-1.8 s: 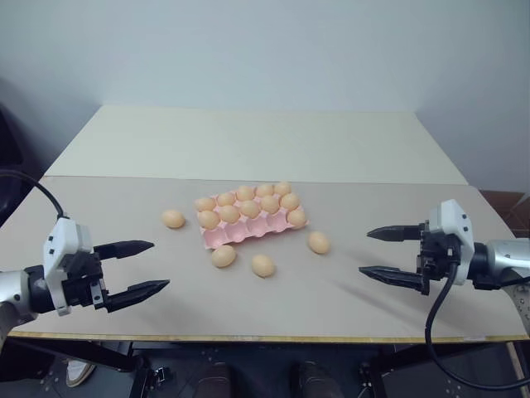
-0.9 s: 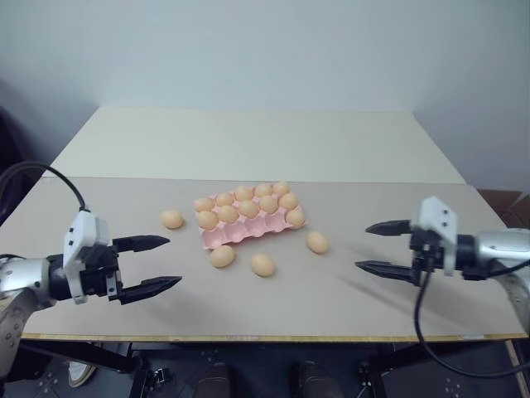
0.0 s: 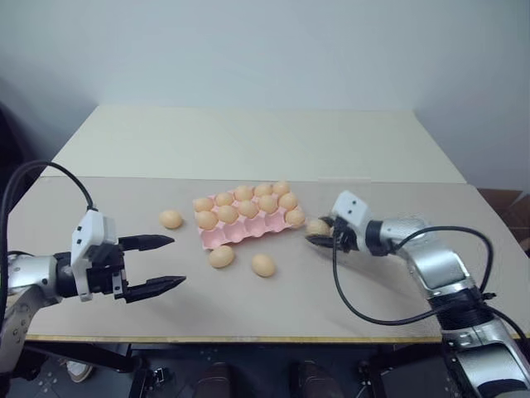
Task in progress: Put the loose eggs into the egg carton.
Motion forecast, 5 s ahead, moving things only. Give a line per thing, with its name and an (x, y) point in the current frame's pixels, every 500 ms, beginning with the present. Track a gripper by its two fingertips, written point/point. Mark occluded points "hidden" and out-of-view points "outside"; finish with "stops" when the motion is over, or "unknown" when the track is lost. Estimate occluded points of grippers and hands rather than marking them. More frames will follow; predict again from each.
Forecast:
light brown egg: (318, 229) (281, 222) (272, 220) (272, 220) (268, 219) (266, 219) hidden hidden hidden (263, 220) (263, 220)
light brown egg: (263, 265) (258, 265) (258, 265) (259, 265) (255, 265) (253, 264) (246, 243) (243, 225) stops
light brown egg: (221, 256) (218, 258) (218, 258) (218, 258) (215, 258) (213, 258) stops
light brown egg: (171, 219) (167, 220) (166, 221) (166, 221) (163, 222) (161, 222) stops
left gripper: (175, 240)/(186, 278) (175, 237)/(187, 275) (167, 238)/(180, 274) (160, 241)/(173, 277) (162, 243)/(175, 280) (164, 248)/(176, 284) (162, 249)/(174, 286) (158, 247)/(171, 284) (151, 249)/(165, 285) (150, 251)/(166, 285) (178, 255)/(195, 284)
right gripper: (316, 220)/(305, 237) (282, 204)/(267, 229) (312, 204)/(297, 233) (349, 220)/(337, 254) (310, 233)/(302, 269) (263, 243)/(253, 275) (245, 230)/(235, 253) (241, 205)/(226, 229) (301, 213)/(288, 243) (359, 227)/(351, 262) (356, 221)/(346, 258)

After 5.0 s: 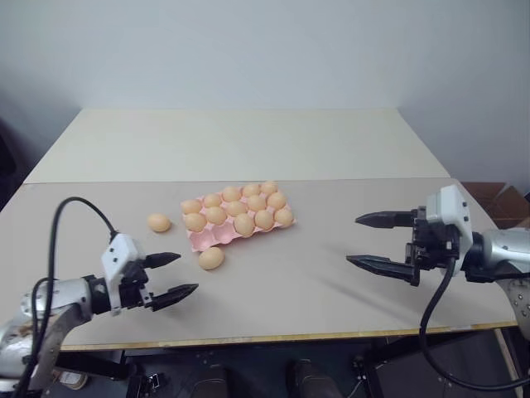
light brown egg: (210, 259) (213, 258) (215, 258) (205, 258) (216, 233) (224, 227) stops
light brown egg: (158, 222) (161, 222) (162, 221) (166, 220) (164, 221) (161, 222) (163, 221) (164, 221) (164, 221) (165, 221) (173, 217)
left gripper: (181, 255)/(199, 284) (197, 252)/(221, 276) (206, 253)/(228, 268) (197, 255)/(216, 265) (207, 229)/(226, 242) (184, 206)/(207, 227) (125, 233)/(150, 259) (115, 243)/(141, 270) (132, 215)/(161, 234) (153, 209)/(180, 222) (175, 207)/(195, 221)
right gripper: (355, 221)/(346, 258) (353, 217)/(342, 256) (351, 216)/(340, 255) (351, 217)/(340, 256) (350, 212)/(337, 252) (349, 212)/(336, 252) (355, 214)/(343, 253) stops

